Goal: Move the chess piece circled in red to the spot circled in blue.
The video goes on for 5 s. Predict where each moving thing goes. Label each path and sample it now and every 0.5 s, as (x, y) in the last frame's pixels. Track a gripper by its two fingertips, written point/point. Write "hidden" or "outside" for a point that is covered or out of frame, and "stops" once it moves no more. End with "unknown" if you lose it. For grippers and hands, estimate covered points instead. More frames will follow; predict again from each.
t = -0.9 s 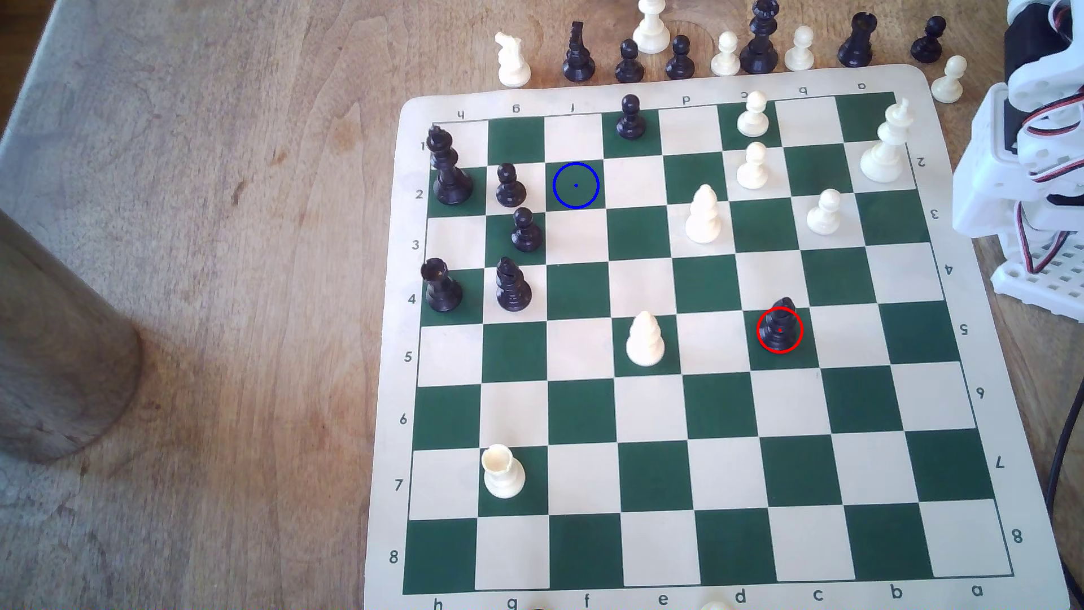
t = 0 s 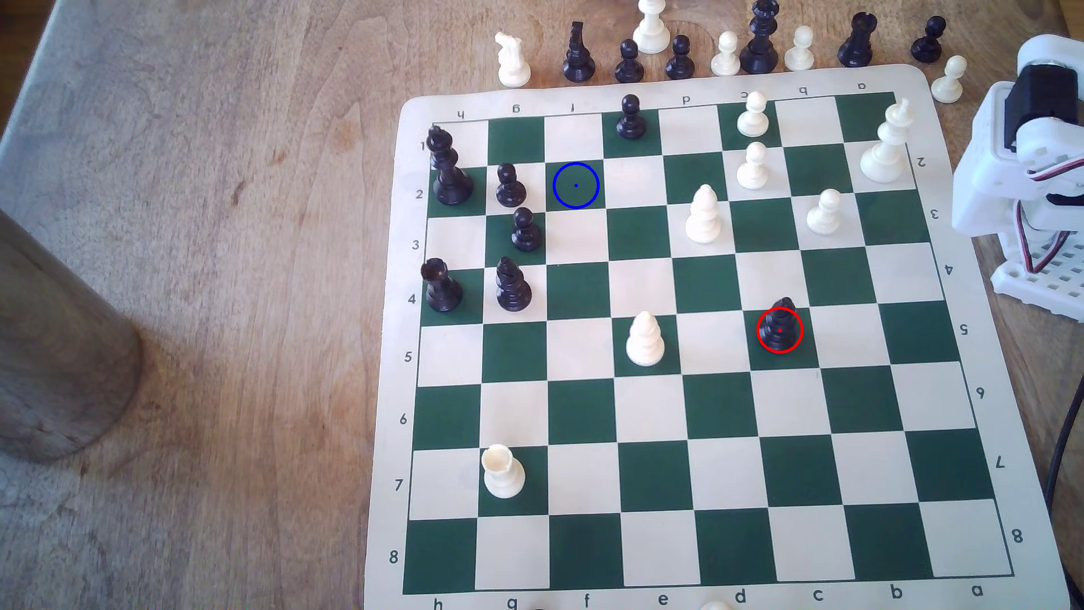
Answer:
black chess bishop: (779, 325) (779, 325) (779, 325) (779, 325) (779, 325) (779, 325) (779, 325) (765, 313) (695, 254) (625, 195) (584, 164)
gripper: outside (827, 92)/(828, 95) (846, 229)/(867, 260) (863, 275)/(884, 305) (822, 303)/(840, 333) (792, 297)/(807, 327) (762, 297)/(775, 328) (764, 306)/(773, 327) (752, 307)/(757, 318) (638, 168)/(638, 179) (575, 121)/(571, 130)

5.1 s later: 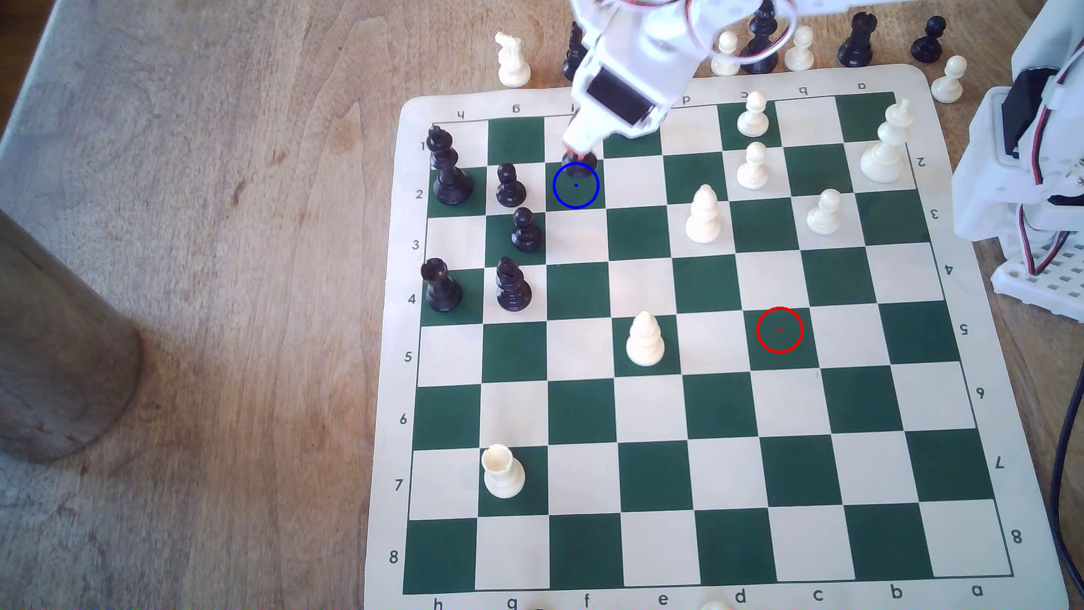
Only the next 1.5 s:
gripper: (573, 131)/(570, 140) (561, 142)/(558, 151) (557, 154)/(553, 164) (587, 162)/(575, 193)

